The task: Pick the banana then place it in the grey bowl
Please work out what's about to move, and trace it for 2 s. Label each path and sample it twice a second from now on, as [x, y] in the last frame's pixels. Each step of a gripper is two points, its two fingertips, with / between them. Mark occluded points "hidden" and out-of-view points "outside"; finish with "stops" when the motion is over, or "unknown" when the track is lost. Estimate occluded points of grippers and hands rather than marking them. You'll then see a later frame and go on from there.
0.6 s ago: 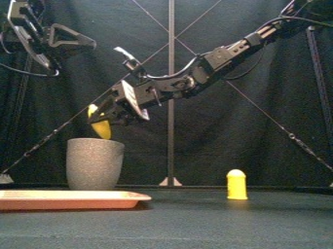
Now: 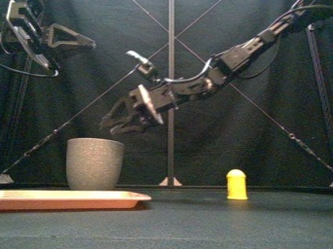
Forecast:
right gripper: [100, 126]/[111, 132] [181, 59]/[182, 76] [200, 46]/[198, 64] [203, 49]/[200, 68] [204, 50]/[201, 69]

